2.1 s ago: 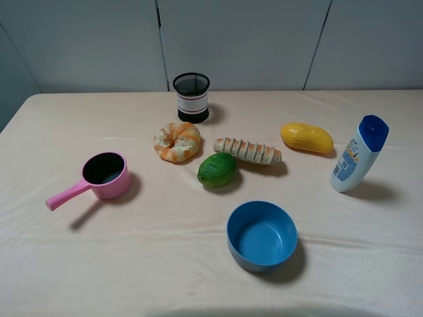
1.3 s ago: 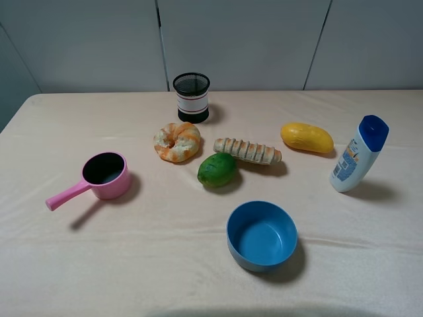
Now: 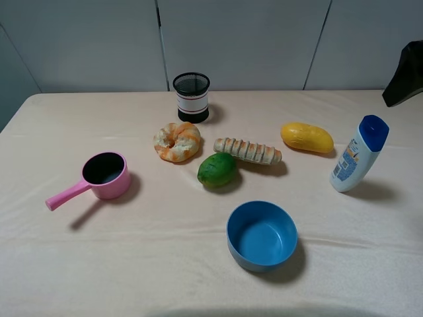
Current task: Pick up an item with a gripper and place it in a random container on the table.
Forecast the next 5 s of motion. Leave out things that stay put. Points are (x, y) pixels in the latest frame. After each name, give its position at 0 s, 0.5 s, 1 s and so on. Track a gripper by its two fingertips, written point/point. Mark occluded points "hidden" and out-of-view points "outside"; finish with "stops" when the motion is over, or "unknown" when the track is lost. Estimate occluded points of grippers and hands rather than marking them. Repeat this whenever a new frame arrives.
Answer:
white shampoo bottle with blue cap: (360, 154) (360, 154) (360, 154) (360, 154) (363, 154) (367, 154) (371, 156) (382, 157) (392, 149) (384, 136) (346, 149)
black robot gripper: (386, 103)/(422, 90) (372, 128)/(422, 110) (358, 133)/(406, 118) (346, 147)/(391, 132) (350, 148)/(384, 137) (355, 150)/(378, 142) (358, 152)/(377, 145) (369, 152)/(389, 145) (380, 141)/(402, 134) (374, 125)/(399, 118) (331, 140)/(355, 132)

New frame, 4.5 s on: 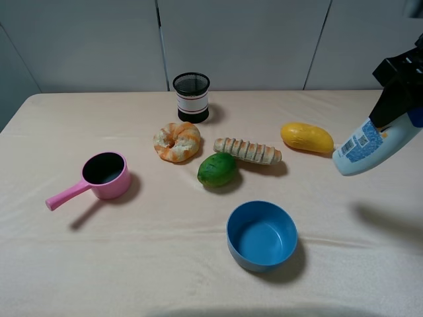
white shampoo bottle with blue cap: (384, 135) (345, 149) (315, 166) (297, 182) (280, 196) (272, 197) (270, 212) (271, 220) (266, 220) (259, 219) (259, 219)
black robot gripper: (374, 124)/(399, 118) (329, 140)/(354, 133) (298, 158)/(323, 151) (281, 175)/(305, 167) (266, 188)/(288, 181) (258, 189)/(279, 183) (257, 205)/(278, 199) (259, 213)/(279, 206) (253, 220)/(287, 207) (245, 225)/(297, 204) (250, 187)/(306, 167)

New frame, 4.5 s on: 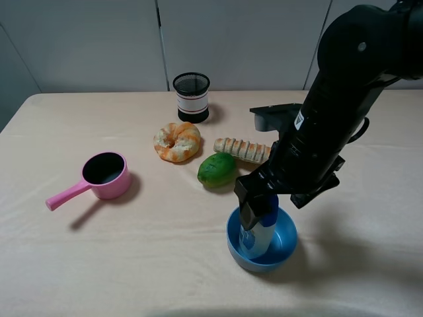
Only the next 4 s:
black robot gripper: (245, 227)/(297, 205) (249, 188)/(306, 169) (253, 150)/(315, 132) (286, 133)/(347, 116) (358, 189)/(401, 172) outside outside outside outside

